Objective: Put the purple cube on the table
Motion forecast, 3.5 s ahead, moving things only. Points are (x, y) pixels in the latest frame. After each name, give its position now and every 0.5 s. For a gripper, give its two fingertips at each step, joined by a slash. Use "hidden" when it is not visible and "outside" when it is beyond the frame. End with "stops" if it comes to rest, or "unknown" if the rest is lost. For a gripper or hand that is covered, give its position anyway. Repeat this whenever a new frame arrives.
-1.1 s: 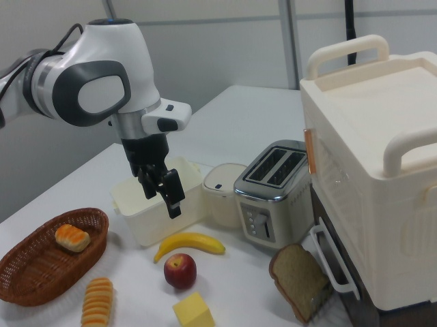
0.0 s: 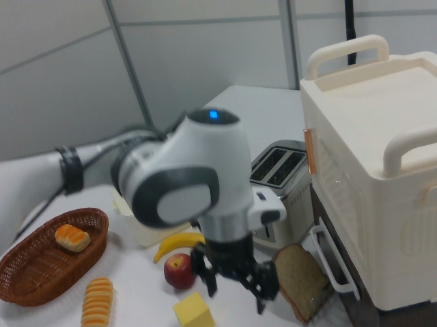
purple cube: hidden hidden hidden hidden hidden (197, 315) (197, 321) (198, 324)
yellow cube: (194, 314) (194, 314) (194, 314) (194, 314) (192, 311) (186, 301) (188, 298) (189, 298)
gripper: (262, 311)/(217, 297) outside outside outside outside outside (213, 307)/(177, 304) (208, 264)/(174, 256)

